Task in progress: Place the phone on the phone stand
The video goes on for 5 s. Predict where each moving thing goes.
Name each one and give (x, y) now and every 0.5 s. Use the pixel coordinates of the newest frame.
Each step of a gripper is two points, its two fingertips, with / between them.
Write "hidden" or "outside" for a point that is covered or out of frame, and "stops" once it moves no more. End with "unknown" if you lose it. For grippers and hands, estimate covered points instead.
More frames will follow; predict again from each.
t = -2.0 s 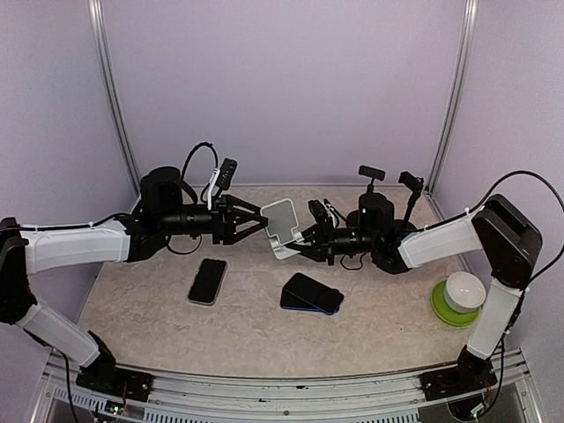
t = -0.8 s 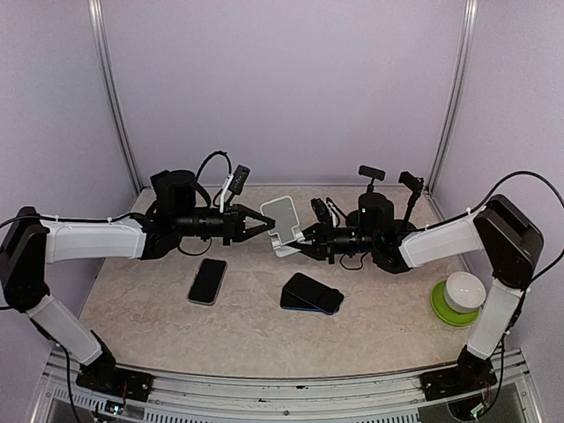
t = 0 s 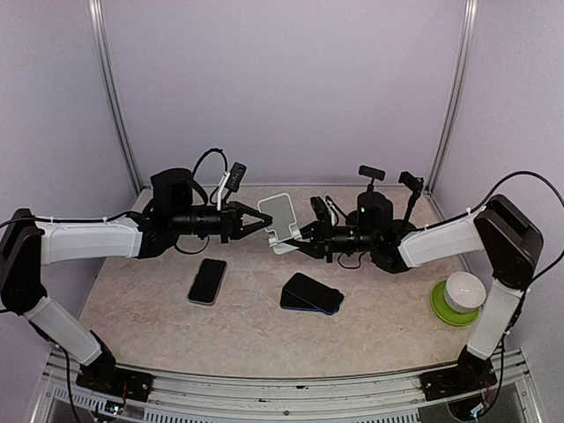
white folding phone stand: (279, 223) (279, 221) (278, 219) (277, 218) (277, 217) (277, 216) (275, 215) (262, 199) (252, 177) (250, 174) (246, 187)
robot's left gripper: (269, 218)/(269, 218) (268, 214)/(268, 214) (267, 212)/(268, 212) (266, 211)/(267, 211) (266, 209)/(266, 209) (264, 206)/(265, 206) (263, 206)/(263, 206) (256, 197)/(256, 197) (243, 176)/(243, 176) (242, 167)/(242, 167) (237, 182)/(237, 182)
robot's right gripper: (286, 241)/(286, 242) (284, 238)/(285, 239) (284, 237)/(284, 238) (284, 238)/(285, 239) (283, 237)/(283, 238) (282, 236)/(282, 237) (281, 237)/(281, 238) (276, 238)/(279, 245) (278, 247)/(283, 258) (283, 250)/(290, 260) (287, 255)/(294, 263)

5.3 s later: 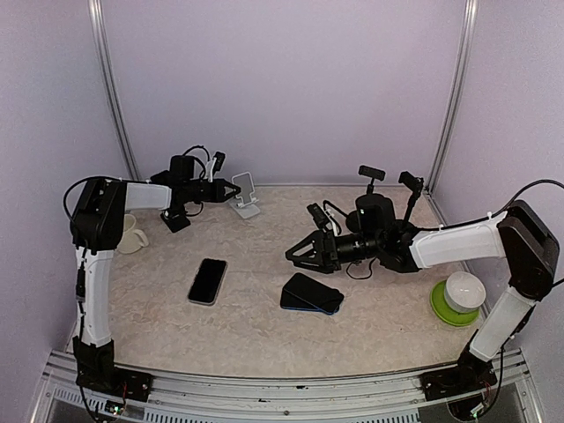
white folding phone stand: (244, 196) (239, 200) (235, 204) stops
robot's left gripper: (238, 190)/(238, 190) (229, 198)/(233, 197) (221, 204)/(231, 203) (207, 200)/(227, 196) (212, 205)/(238, 202) (199, 222)/(230, 219) (199, 241)/(230, 240) (197, 275)/(228, 278) (192, 283)/(224, 287) (189, 278)/(222, 281) (186, 289)/(219, 293)
robot's right gripper: (288, 255)/(295, 262) (288, 257)/(296, 264) (288, 257)/(296, 264) (287, 255)/(298, 263) (288, 243)/(304, 248) stops

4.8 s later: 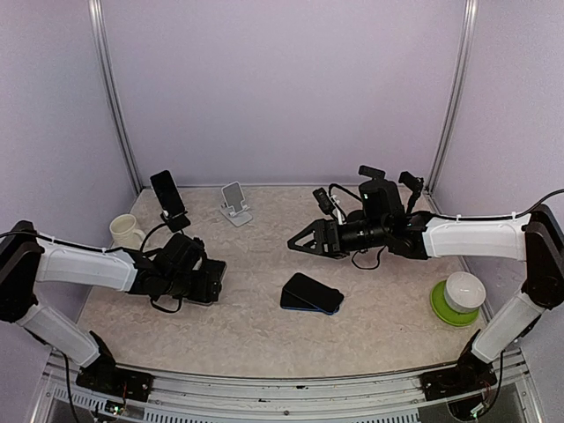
black phone in clear case: (206, 282) (206, 282) (211, 280) (219, 279) (230, 278) (248, 281) (266, 285) (272, 287) (273, 289) (282, 272) (298, 246)
robot's left gripper: (187, 283)/(220, 287) (187, 291)/(219, 296) (194, 289)/(220, 294) (203, 287)/(229, 293) (211, 284)/(237, 297) (229, 274)/(253, 295) (241, 284)/(262, 313) (246, 286)/(266, 317) (244, 278)/(270, 316) (223, 254)/(256, 279) (218, 242)/(243, 244)
robot's right gripper: (290, 243)/(305, 248) (290, 244)/(305, 248) (290, 243)/(305, 247) (290, 243)/(305, 247) (290, 245)/(304, 248) (287, 260)/(297, 263) (287, 268)/(292, 270) (287, 285)/(288, 285) (285, 284)/(286, 284) (290, 267)/(290, 267) (308, 245)/(308, 244)

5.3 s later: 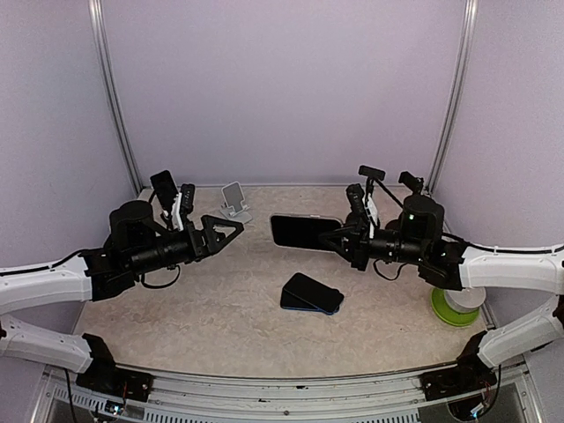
black phone in clear case: (307, 233) (304, 233) (302, 234) (300, 235) (298, 235) (292, 235) (275, 228) (256, 209) (247, 197) (237, 198) (231, 196)
robot's left gripper: (225, 236)/(242, 226) (253, 241)/(258, 221) (266, 239)/(265, 216) (275, 240)/(272, 216) (277, 239)/(275, 218) (274, 237)/(274, 219) (248, 226)/(258, 210) (228, 211)/(248, 198) (221, 191)/(246, 177) (216, 194)/(242, 183) (207, 190)/(231, 179)
robot's right gripper: (320, 237)/(321, 235) (318, 244)/(319, 241) (315, 243)/(316, 240) (312, 246)/(313, 242) (310, 246)/(311, 243) (297, 253)/(307, 228) (295, 252)/(319, 217) (305, 241)/(334, 211) (308, 240)/(338, 212) (312, 242)/(342, 213) (316, 244)/(346, 215)

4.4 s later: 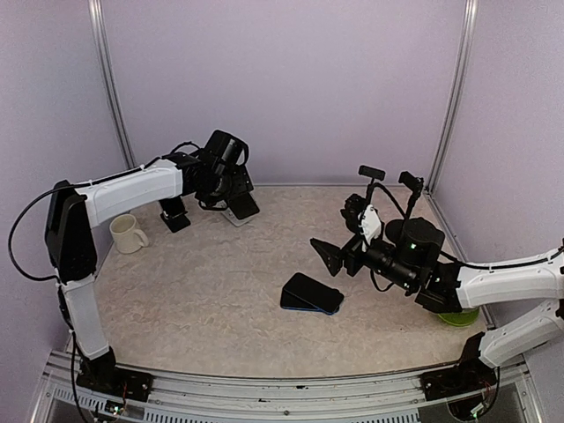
black phone in clear case: (238, 198) (232, 197) (238, 203) (260, 220) (272, 227) (276, 229) (278, 231) (280, 236) (285, 237) (298, 214) (321, 195)
robot's left gripper: (218, 194)/(244, 183) (207, 190)/(231, 179) (219, 200)/(242, 188) (248, 221)/(272, 204) (250, 226)/(273, 204) (255, 233)/(277, 211) (256, 234)/(278, 212) (255, 236)/(278, 212) (231, 205)/(249, 172) (229, 209)/(249, 188) (253, 215)/(281, 215)
robot's right gripper: (311, 242)/(341, 213) (316, 243)/(347, 215) (295, 256)/(321, 223) (265, 252)/(290, 220) (266, 250)/(291, 218) (263, 248)/(288, 217) (267, 242)/(286, 220) (266, 244)/(286, 221) (272, 256)/(291, 232) (280, 222)/(307, 199) (308, 197)/(330, 187)

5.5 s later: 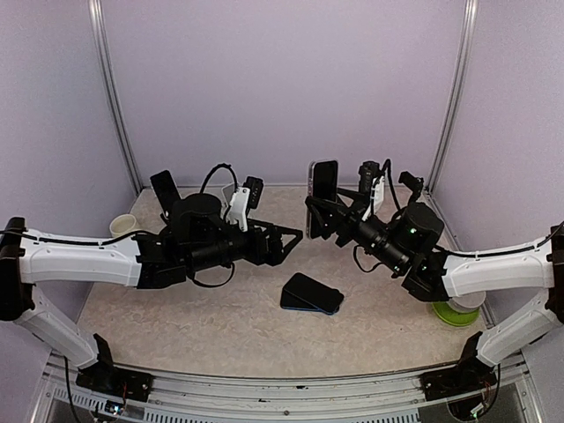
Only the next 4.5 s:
black phone in clear case: (323, 199) (317, 204) (314, 210) (313, 212) (311, 220) (309, 222) (300, 219) (282, 202) (258, 188) (242, 188)
robot's left gripper: (273, 227)/(301, 235) (290, 227)/(313, 236) (308, 229)/(313, 231) (306, 230)/(309, 232) (302, 239)/(305, 240) (300, 240)/(303, 241) (268, 224)/(304, 240) (225, 223)/(260, 232) (187, 230)/(219, 231) (167, 229)/(198, 228)
robot's right gripper: (309, 198)/(330, 191) (305, 203)/(324, 197) (302, 208)/(320, 203) (300, 210)/(319, 205) (299, 199)/(323, 197) (299, 199)/(320, 198) (289, 195)/(310, 191) (266, 191)/(288, 179) (236, 173)/(257, 159) (226, 186)/(245, 171)

